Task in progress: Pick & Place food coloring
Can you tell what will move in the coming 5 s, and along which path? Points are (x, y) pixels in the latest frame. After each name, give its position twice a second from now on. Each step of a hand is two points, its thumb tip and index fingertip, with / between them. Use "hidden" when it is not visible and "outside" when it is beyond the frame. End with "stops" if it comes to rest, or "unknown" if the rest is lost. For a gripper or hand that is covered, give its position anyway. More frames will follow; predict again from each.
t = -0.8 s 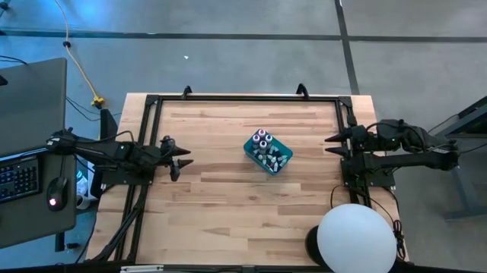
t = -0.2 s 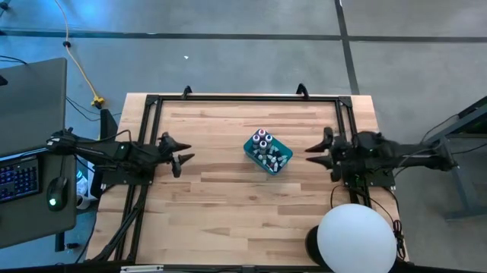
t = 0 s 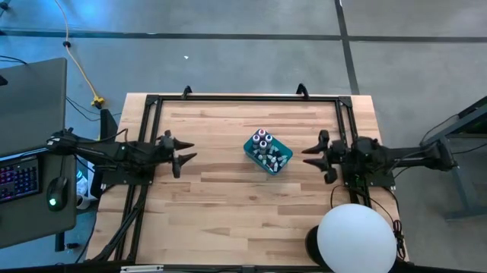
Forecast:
human hand: outside outside outside outside outside outside outside outside (46, 189)/(58, 189) (54, 185)/(70, 190) (54, 185)/(70, 190)

